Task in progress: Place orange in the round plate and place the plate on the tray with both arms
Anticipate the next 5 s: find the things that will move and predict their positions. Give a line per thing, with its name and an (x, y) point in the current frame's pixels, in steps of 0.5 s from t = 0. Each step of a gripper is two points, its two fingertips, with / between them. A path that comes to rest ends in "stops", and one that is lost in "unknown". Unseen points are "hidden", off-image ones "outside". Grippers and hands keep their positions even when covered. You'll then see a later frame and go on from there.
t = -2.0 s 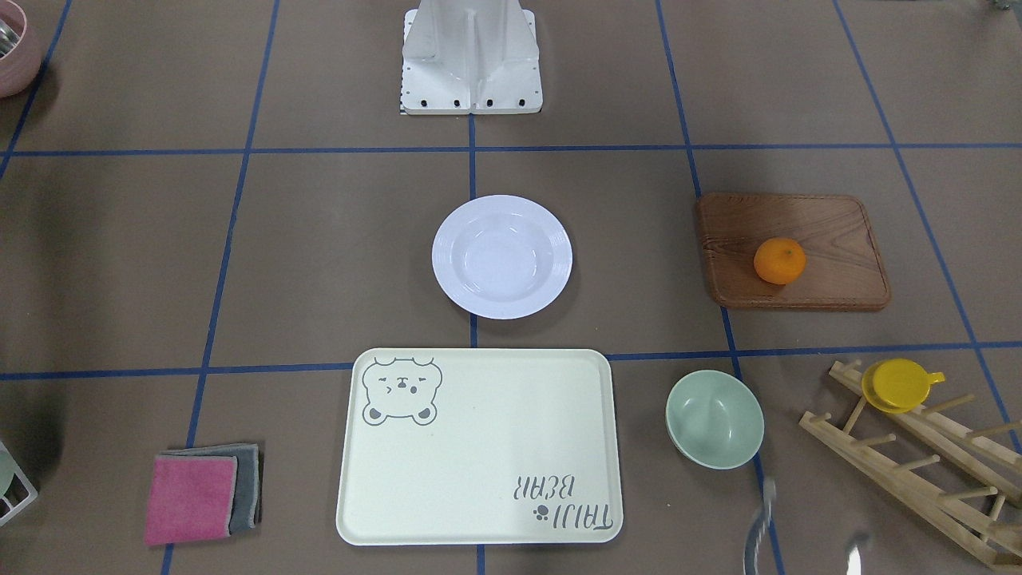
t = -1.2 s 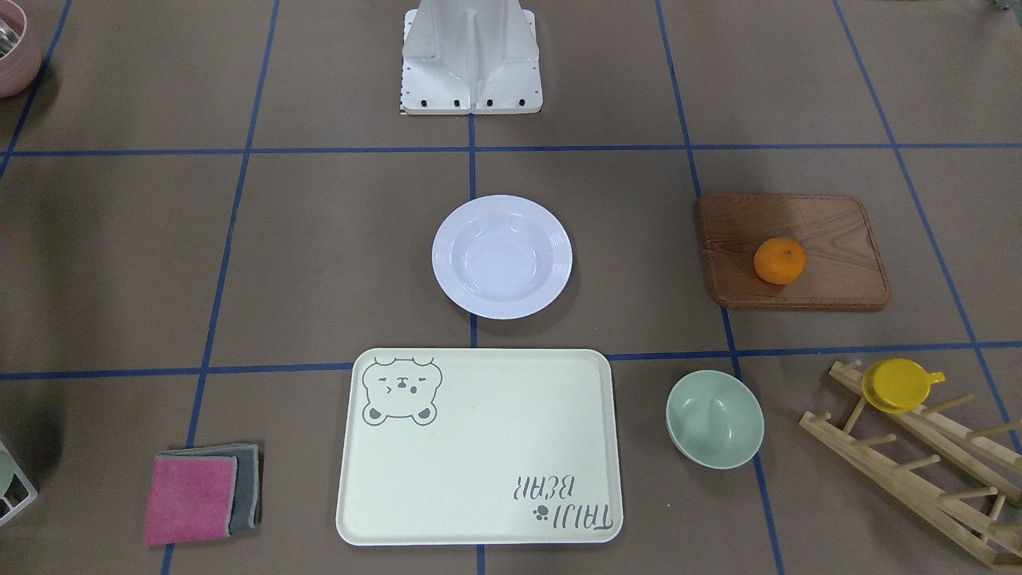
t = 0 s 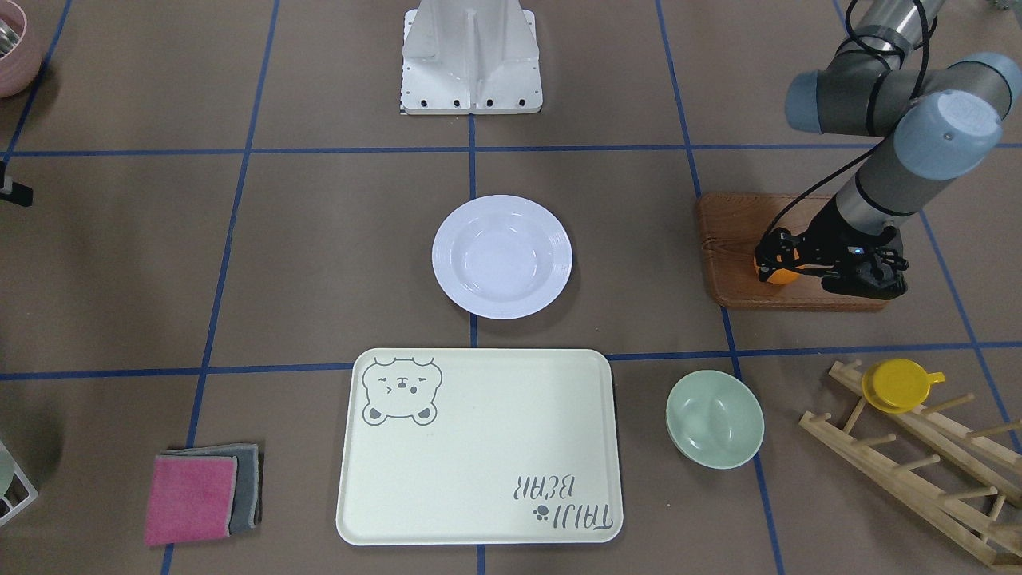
orange: (779, 260) (779, 260) (779, 260) (762, 263) (737, 267) (712, 271) (659, 269) (589, 253) (531, 243) (519, 260) (507, 277)
robot's left gripper: (822, 285)/(763, 277) (835, 274)/(779, 266) (815, 270)/(761, 262) (800, 268)/(749, 260) (789, 268)/(747, 261) (738, 277)/(696, 267) (665, 272)/(621, 262) (587, 254)/(544, 245) (548, 244)/(506, 235) (542, 240)/(492, 228) (556, 232)/(502, 218)
robot's right gripper: (27, 201)/outside (95, 178)/(47, 202) (108, 173)/(60, 198) (112, 173)/(65, 199) (161, 182)/(114, 209) (205, 178)/(161, 207) (212, 231)/(173, 258) (226, 255)/(189, 281) (242, 267)/(206, 296) (248, 269)/(213, 299) (269, 276)/(233, 309)

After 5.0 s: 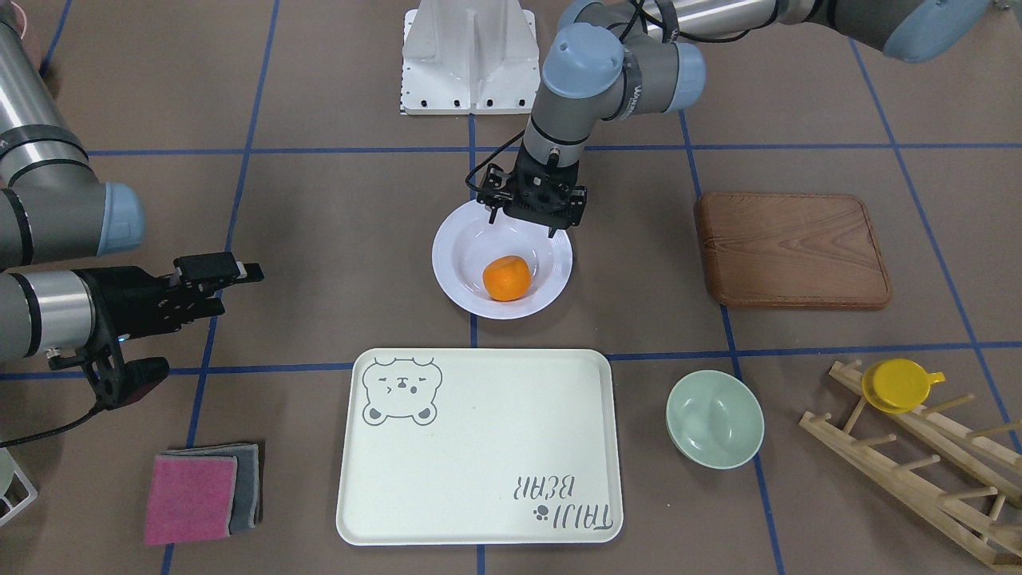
orange: (506, 278) (509, 277) (512, 276) (515, 275) (517, 275) (517, 275) (517, 275) (519, 274) (525, 272) (531, 270) (531, 257)
white round plate: (501, 256) (501, 256) (501, 256) (501, 256) (501, 256) (501, 256) (501, 256) (504, 255) (512, 255) (519, 254) (523, 258)
robot's left gripper: (558, 231)/(504, 217) (588, 222)/(534, 207) (619, 222)/(565, 205) (646, 220)/(592, 203) (657, 220)/(603, 204) (671, 218)/(617, 203) (680, 219)/(627, 202) (681, 219)/(628, 201) (687, 219)/(633, 200) stops
robot's right gripper: (272, 278)/(235, 311) (311, 285)/(269, 318) (340, 281)/(300, 317) (383, 276)/(338, 306) (402, 273)/(352, 292) (375, 269)/(331, 284) (400, 264)/(358, 275) (452, 243)/(414, 252) (478, 229)/(442, 238) (486, 228)/(471, 231) (490, 227)/(482, 229)

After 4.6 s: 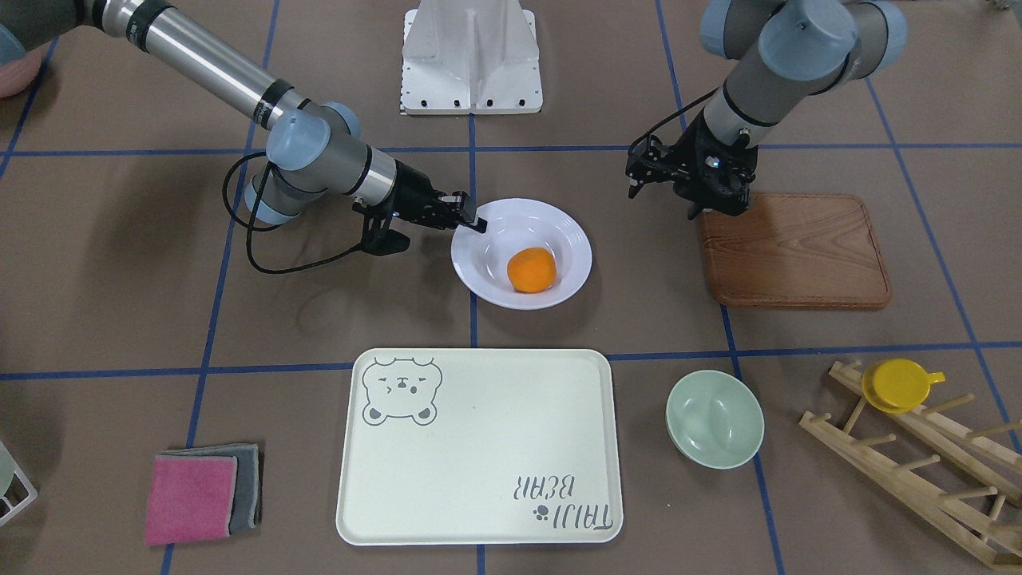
orange: (532, 270) (531, 253) (532, 275) (536, 327) (524, 366) (508, 403) (493, 441) (488, 450) (482, 448) (477, 441) (476, 434)
white round plate: (521, 254) (524, 260) (525, 276) (525, 301) (507, 339) (486, 380) (464, 421) (460, 430) stops
robot's left gripper: (687, 216)/(633, 196) (692, 213)/(638, 192) (701, 212)/(648, 192) (704, 212)/(650, 192) (704, 212)/(650, 191) (704, 211)/(650, 191) (704, 209)/(650, 189) (704, 207)/(650, 186) (706, 203)/(652, 182) (715, 204)/(659, 184) (720, 205)/(665, 185)
robot's right gripper: (486, 228)/(475, 231) (490, 229)/(483, 230) (482, 248)/(477, 248) (486, 270)/(484, 269) (488, 284)/(486, 284) (451, 342)/(449, 341) (432, 377)/(431, 376) (435, 381)/(421, 372) (388, 335)/(363, 324) (276, 324)/(253, 313) (151, 310)/(125, 304)

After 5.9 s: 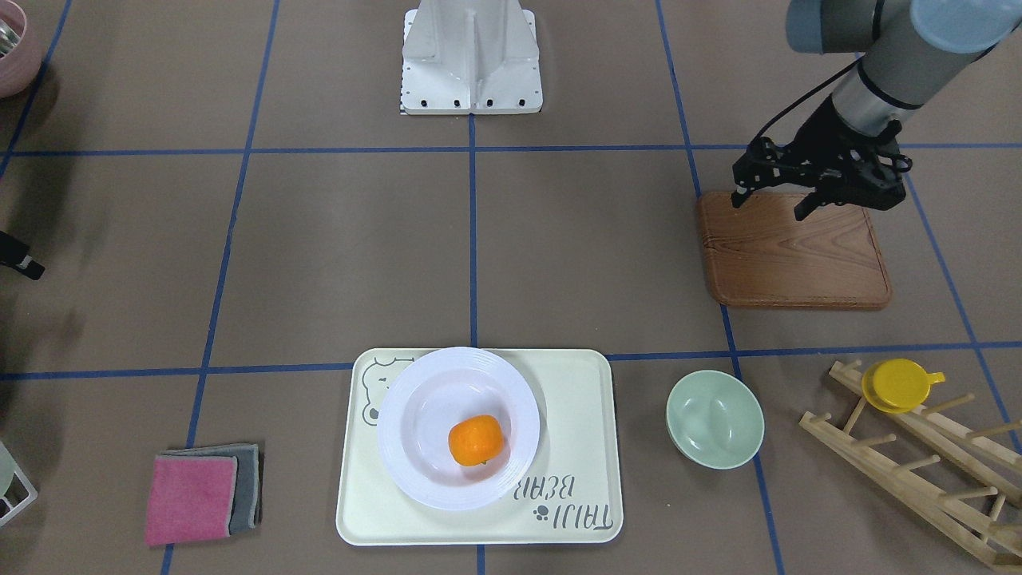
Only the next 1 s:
robot's left gripper: (794, 218)/(736, 205) (915, 242)/(852, 234) (988, 257)/(922, 250)
robot's right gripper: (41, 279)/outside (13, 259)/outside outside

